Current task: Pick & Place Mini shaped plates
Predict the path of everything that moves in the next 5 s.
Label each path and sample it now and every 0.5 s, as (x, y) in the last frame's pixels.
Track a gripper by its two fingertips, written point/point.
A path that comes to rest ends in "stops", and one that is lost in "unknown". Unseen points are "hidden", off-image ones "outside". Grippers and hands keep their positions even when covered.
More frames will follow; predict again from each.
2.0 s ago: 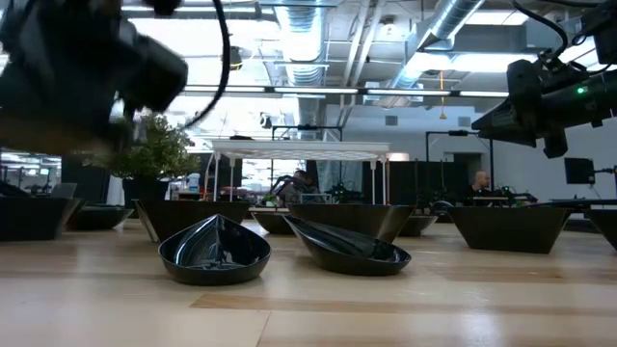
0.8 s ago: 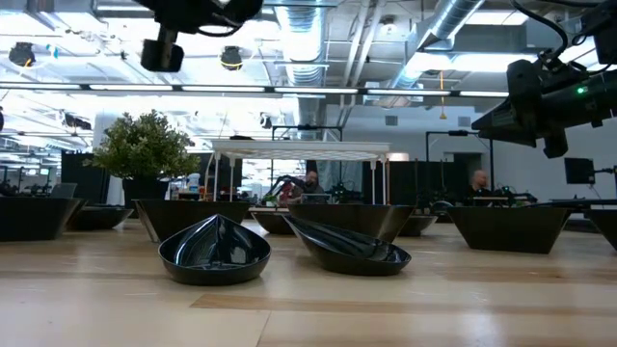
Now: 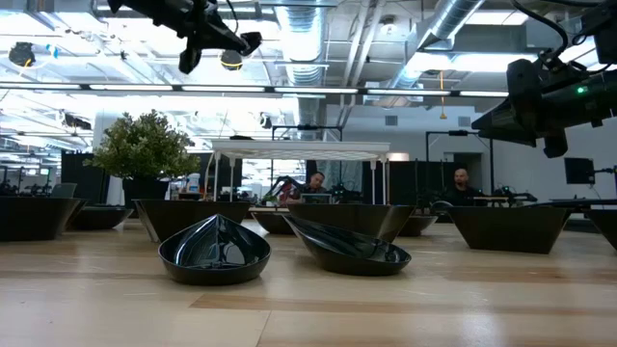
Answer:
black teardrop mini plate: (249, 43) (240, 46) (254, 74) (253, 104) (244, 123) (242, 133) (242, 135) stops
left gripper: (243, 48)/(247, 46) (238, 51)/(242, 49) (250, 75)/(254, 73) (250, 101)/(254, 99) (243, 120)/(247, 118) (242, 130)/(246, 128) (242, 131)/(247, 130) (242, 133)/(247, 131) (239, 120)/(245, 118) (234, 97)/(239, 95) (228, 74)/(232, 71)

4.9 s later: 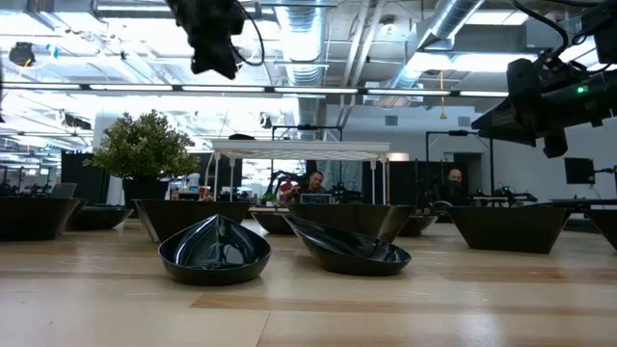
left gripper: (230, 79)/(235, 77) (216, 56)/(221, 44) (207, 36)/(215, 30) (201, 19)/(211, 18) outside outside outside outside outside (185, 77)/(198, 74) (166, 149)/(181, 147)

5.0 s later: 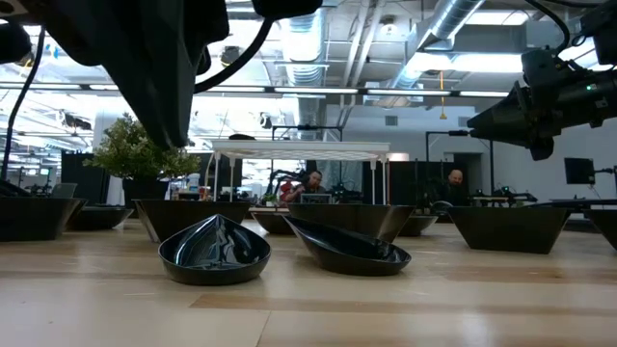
black teardrop mini plate: (215, 253) (215, 253) (215, 253) (215, 253) (215, 253) (218, 251) (225, 250) (233, 250) (241, 196) (255, 4) hidden
left gripper: (166, 149)/(181, 147) (163, 176)/(196, 170) (160, 202)/(210, 192) (166, 228)/(221, 211) (170, 247)/(222, 227) (163, 257)/(215, 242) (158, 264)/(209, 252) (170, 259)/(205, 249) (201, 200)/(213, 193) (243, 12)/(251, 9) outside

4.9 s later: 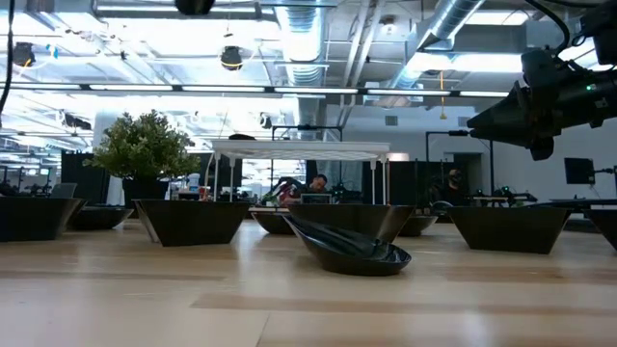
black teardrop mini plate: hidden (267, 13) (248, 63) (240, 102) (243, 114) (246, 124) (247, 128) (246, 128) (245, 130) (243, 138) (243, 138)
left gripper: outside (260, 18)/(265, 15) (242, 63)/(246, 60) (237, 99)/(241, 97) (241, 112)/(245, 110) (245, 122)/(249, 120) (247, 127)/(250, 125) (246, 126)/(250, 124) (246, 127)/(250, 125) (246, 129)/(251, 127) (243, 133)/(248, 130)

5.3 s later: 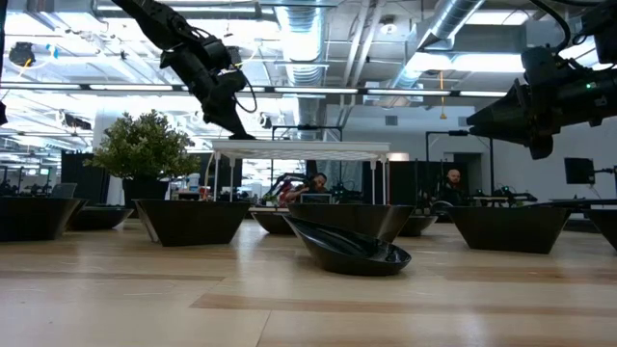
left gripper: (241, 137)/(246, 134) (239, 139)/(244, 136) (238, 139)/(243, 136) (236, 134)/(241, 131) (219, 109)/(224, 106) (216, 76)/(222, 73) (223, 37)/(231, 35) (228, 6)/(238, 4) outside outside outside

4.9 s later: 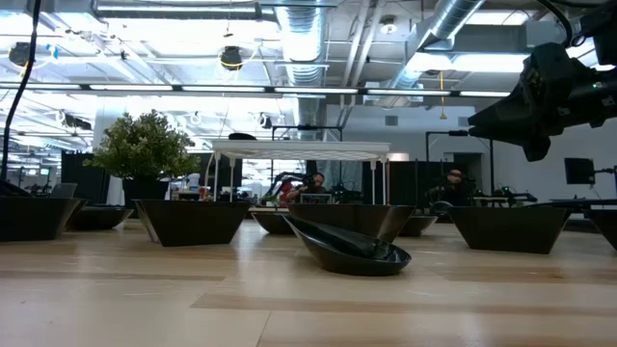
left gripper: outside outside (298, 117)/(307, 113) (298, 162)/(309, 158) (304, 179)/(314, 174) (311, 187)/(321, 182) (321, 180)/(332, 174) (292, 216)/(329, 196) (279, 245)/(321, 223) (285, 257)/(324, 238) (302, 263)/(335, 243)

